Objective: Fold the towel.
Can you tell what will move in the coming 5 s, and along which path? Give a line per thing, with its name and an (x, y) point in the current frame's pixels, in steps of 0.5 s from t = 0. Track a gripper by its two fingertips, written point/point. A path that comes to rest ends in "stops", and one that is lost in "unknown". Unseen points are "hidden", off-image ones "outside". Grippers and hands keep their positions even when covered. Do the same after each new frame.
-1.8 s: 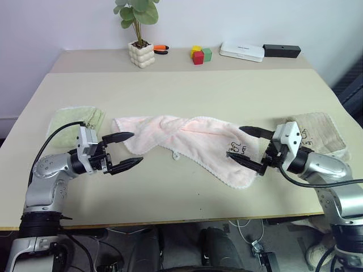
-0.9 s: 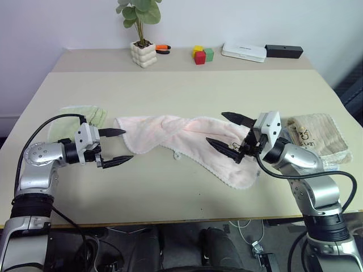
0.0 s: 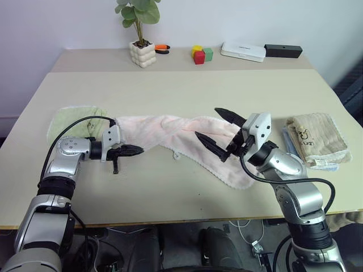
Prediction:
pink towel: (199, 144) (201, 144) (201, 143) (201, 143) (191, 126) (180, 112) (172, 109) (174, 133) (177, 151) (182, 142) (183, 141)
left gripper: (143, 150)/(143, 151) (137, 138)/(137, 140) (136, 134)/(136, 136) (137, 136)/(137, 138) (128, 105)/(128, 107) (118, 91)/(119, 93) (112, 103)/(112, 104) (102, 144)/(102, 146) (96, 163)/(96, 165) (113, 125)/(113, 127) (119, 120)/(119, 121)
right gripper: (214, 109)/(195, 131) (229, 115)/(227, 128) (237, 126)/(247, 132) (242, 133)/(249, 136) (242, 100)/(245, 101) (239, 89)/(239, 91) (234, 110)/(233, 112) (246, 140)/(244, 143) (256, 154)/(254, 157) (255, 131)/(253, 133) (252, 124)/(249, 128)

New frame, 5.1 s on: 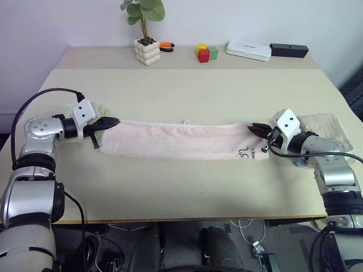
pink towel: (183, 141) (184, 142) (184, 142) (184, 142) (184, 142) (184, 142) (184, 142) (183, 142) (192, 140) (180, 139) (172, 140)
left gripper: (120, 120)/(120, 122) (118, 116)/(126, 130) (138, 112)/(142, 120) (157, 107)/(158, 109) (136, 121)/(137, 124) (132, 121)/(142, 125) (139, 118)/(143, 133) (143, 118)/(146, 138) (140, 117)/(144, 138) (135, 115)/(140, 135) (134, 118)/(139, 139)
right gripper: (251, 124)/(248, 127) (251, 123)/(243, 133) (233, 123)/(228, 129) (216, 124)/(214, 125) (240, 130)/(237, 131) (261, 128)/(242, 127) (256, 140)/(256, 151) (249, 147)/(253, 156) (259, 131)/(260, 135) (215, 131)/(214, 133) (187, 142)/(185, 144)

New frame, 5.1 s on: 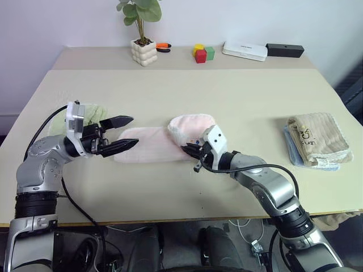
pink towel: (171, 140) (171, 141) (170, 141) (170, 141) (171, 141) (171, 141) (171, 141) (171, 141) (171, 141) (170, 140) (191, 132)
left gripper: (134, 118)/(139, 140) (133, 119)/(139, 140) (136, 117)/(142, 139) (137, 121)/(143, 142) (131, 131)/(135, 149) (126, 141)/(128, 155) (119, 146)/(119, 160) (123, 146)/(121, 163) (124, 144)/(124, 148) (123, 135)/(121, 139) (193, 127)/(192, 129)
right gripper: (183, 144)/(180, 147) (178, 147)/(175, 154) (189, 104)/(172, 121) (192, 125)/(190, 126) (196, 117)/(190, 126) (200, 110)/(190, 126) (202, 104)/(187, 125) (202, 103)/(187, 124) (206, 105)/(190, 124) (232, 122)/(217, 141) (239, 121)/(223, 141)

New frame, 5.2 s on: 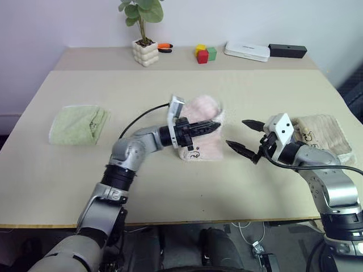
pink towel: (199, 129) (199, 133) (199, 138) (199, 139) (199, 140) (199, 141) (198, 141) (197, 141) (198, 141) (200, 140) (207, 137)
left gripper: (221, 124)/(220, 125) (221, 132)/(222, 137) (219, 138)/(223, 148) (203, 114)/(206, 121) (194, 105)/(193, 108) (194, 120)/(194, 123) (191, 122)/(190, 125) (179, 122)/(179, 125) (179, 129)/(176, 133) (189, 137)/(185, 141) (197, 137)/(195, 139)
right gripper: (242, 121)/(225, 141) (247, 115)/(229, 134) (253, 107)/(233, 125) (237, 98)/(223, 109) (205, 112)/(203, 113) (208, 125)/(206, 126) (208, 124)/(206, 125) (206, 120)/(205, 121) (206, 117)/(205, 119) (207, 116)/(205, 118) (213, 114)/(207, 114)

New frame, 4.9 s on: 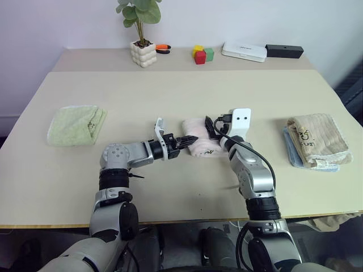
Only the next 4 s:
pink towel: (208, 138) (205, 134) (174, 112) (138, 89) (81, 72) (55, 89) (65, 118) (67, 116) (67, 116)
left gripper: (198, 138)/(196, 140) (192, 134)/(190, 137) (167, 113)/(165, 117) (136, 89)/(135, 94) (79, 72)/(80, 79) (50, 91)/(51, 98) (55, 125)/(55, 132) (62, 121)/(61, 133) (80, 137)/(77, 151)
right gripper: (207, 116)/(205, 117) (237, 107)/(216, 103) (231, 103)/(216, 111) (218, 115)/(206, 135) (217, 111)/(206, 132) stops

